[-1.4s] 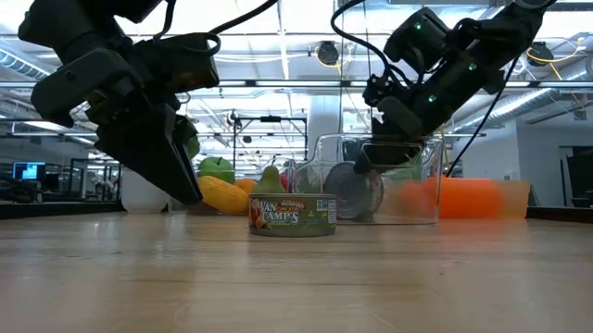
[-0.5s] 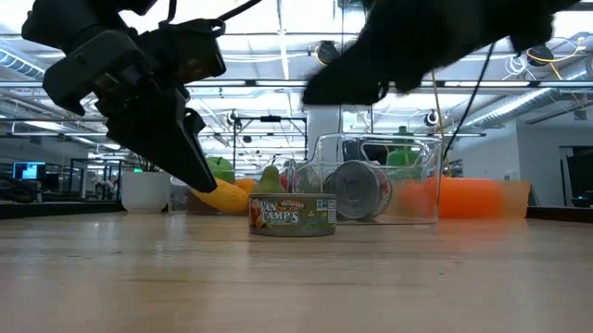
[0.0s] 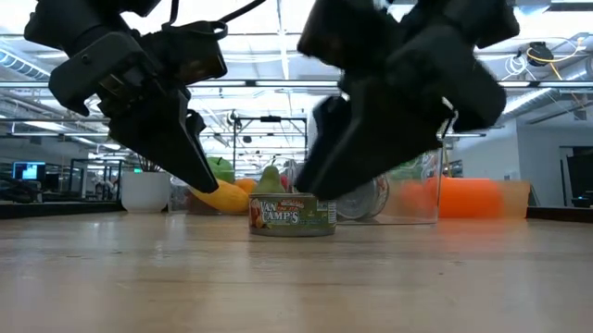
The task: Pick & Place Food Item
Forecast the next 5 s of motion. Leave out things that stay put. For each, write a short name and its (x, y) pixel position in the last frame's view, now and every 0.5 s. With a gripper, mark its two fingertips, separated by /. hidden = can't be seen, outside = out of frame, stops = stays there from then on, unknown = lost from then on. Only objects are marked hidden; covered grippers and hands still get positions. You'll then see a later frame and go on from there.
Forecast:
green Van Camp's tuna can: (293, 215) (314, 219) (335, 224) (353, 228) (361, 228) (368, 229) (372, 229) (376, 229) (386, 226) (396, 224) (414, 223)
robot's right gripper: (301, 199)/(290, 192) (315, 183)/(305, 176) (327, 213)/(310, 214) (451, 168)/(391, 195) outside outside/(284, 6) (390, 155)/(411, 166) (411, 206)/(433, 213) (396, 194)/(418, 206) (420, 214)/(443, 211) (461, 189)/(475, 187)

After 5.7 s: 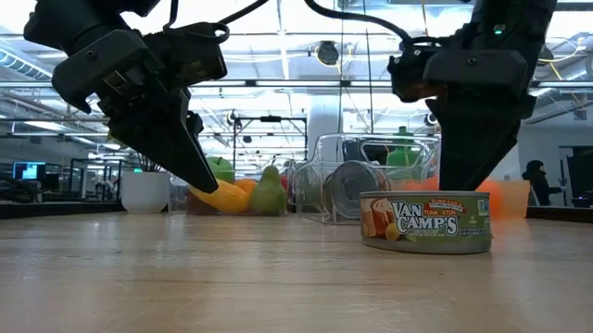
green Van Camp's tuna can: (425, 222) (426, 204) (426, 187) (254, 215) (266, 215) (262, 214) (258, 214) (262, 214) (263, 214) (261, 213) (257, 213)
robot's left gripper: (215, 188)/(210, 186) (214, 189)/(209, 187) (214, 189)/(210, 187) (215, 188)/(210, 186) (211, 211)/(209, 210) (211, 204)/(201, 213) (203, 178)/(202, 184) (232, 195)/(227, 202) (234, 192)/(231, 200) (223, 230)/(215, 240) (218, 234)/(210, 244)
robot's right gripper: (447, 203)/(461, 203) (467, 218)/(482, 208) (520, 255)/(535, 235) (473, 227)/(482, 216) (326, 190)/(340, 189) (285, 246)/(309, 232) (280, 242)/(305, 232) (279, 244)/(304, 236) (279, 246)/(304, 237) (279, 244)/(304, 236) (261, 216)/(301, 249)

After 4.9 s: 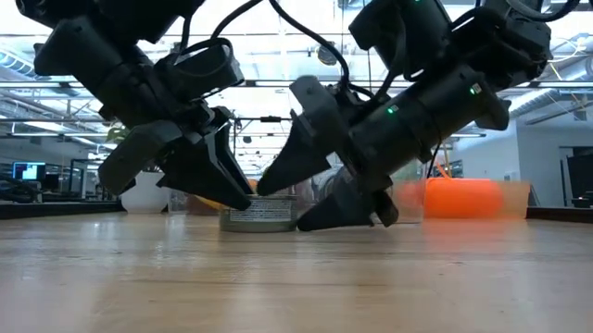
green Van Camp's tuna can: (258, 213) (241, 216) (230, 216) (232, 217) (237, 217) (242, 217) (239, 217) (235, 217) (236, 216) (236, 216) (211, 216)
robot's left gripper: (220, 235)/(212, 245) (215, 222)/(203, 230) (209, 115)/(205, 107) (193, 193)/(200, 190) (188, 205)/(199, 196) (198, 193)/(210, 181) (197, 199)/(210, 187) (178, 212)/(192, 207) (173, 225)/(189, 222) (178, 225)/(188, 223) (176, 226)/(185, 225)
robot's right gripper: (264, 218)/(303, 247) (261, 219)/(299, 258) (271, 215)/(307, 257) (268, 211)/(303, 251) (269, 211)/(304, 250) (269, 211)/(303, 250) (268, 210)/(303, 249) (268, 210)/(303, 249) (264, 202)/(303, 246) (264, 197)/(304, 241) (248, 224)/(290, 268)

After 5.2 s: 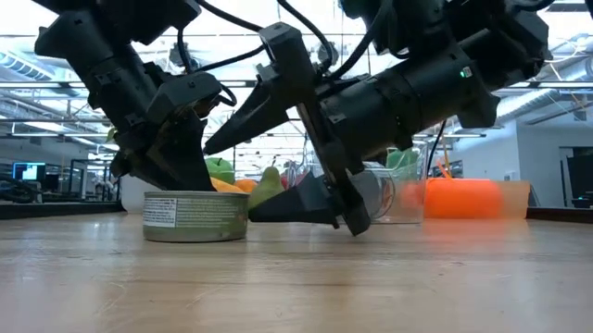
green Van Camp's tuna can: (196, 216) (200, 201) (232, 200) (264, 208) (265, 208) (265, 208) (265, 208) (267, 208) (277, 209) (280, 214) (260, 216)
silver-ended food can: (354, 191) (354, 191) (355, 191) (358, 191) (359, 191) (360, 191) (360, 191) (362, 191) (369, 191) stops
robot's left gripper: (174, 231)/(182, 230) (177, 232)/(183, 231) (165, 246)/(166, 246) (169, 244)/(170, 244) (172, 177)/(172, 177) (159, 177)/(160, 176) (160, 179)/(161, 179) (220, 143)/(225, 138) (258, 199)/(267, 201) (249, 235)/(247, 230) (219, 233)/(217, 231)
robot's right gripper: (252, 238)/(295, 280) (248, 232)/(290, 274) (246, 230)/(288, 276) (253, 172)/(283, 204) (237, 135)/(262, 135) (250, 187)/(264, 179) (253, 165)/(266, 158) (256, 79)/(270, 83) (269, 81)/(283, 83) (268, 74)/(281, 79) (309, 69)/(312, 87)

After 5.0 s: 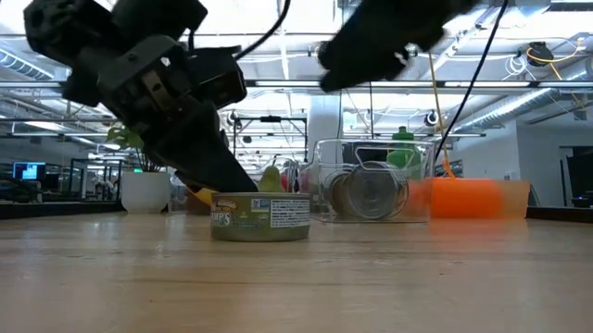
green Van Camp's tuna can: (260, 216) (224, 225) (224, 225) (237, 226) (248, 161) (260, 79) (288, 46) (323, 127) (332, 149) (334, 154) (352, 183)
silver-ended food can: (373, 191) (373, 191) (373, 191) (373, 191) (373, 191) (373, 191) (373, 191) (373, 191) (376, 191) (390, 191) (397, 191)
robot's left gripper: (219, 233)/(217, 231) (229, 139)/(216, 134) (92, 241)/(79, 243) (184, 270)/(177, 273) (190, 258)/(182, 261) (178, 94)/(172, 90) (187, 84)/(182, 81) (194, 112)/(191, 109) (185, 140)/(183, 138) (190, 133)/(188, 131) (190, 132)/(188, 130)
robot's right gripper: (309, 69)/(312, 87) (373, 80)/(362, 116) (299, 266)/(304, 249) (231, 257)/(257, 239) (230, 246)/(254, 233) (245, 103)/(262, 125) (284, 46)/(300, 63) (324, 141)/(340, 145) (338, 161)/(354, 161) (340, 165)/(357, 166) (354, 151)/(370, 153)

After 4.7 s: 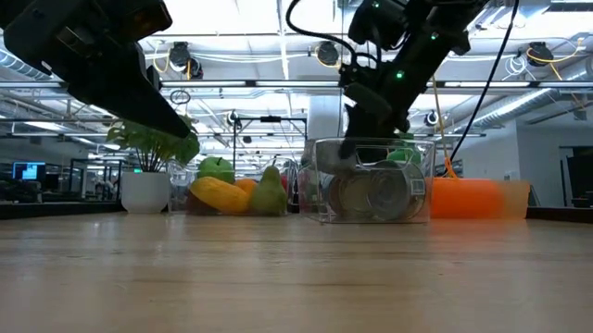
green Van Camp's tuna can: (335, 156) (357, 191) stops
robot's left gripper: (190, 133)/(188, 131) (176, 125)/(170, 122) (116, 8)/(109, 2) (124, 32)/(120, 27) (138, 74)/(134, 70) (147, 87)/(144, 83) stops
robot's right gripper: (339, 158)/(355, 160) (359, 122)/(373, 132) (427, 36)/(423, 64) (462, 45)/(444, 78) (480, 60)/(455, 91) (494, 52)/(459, 79) stops

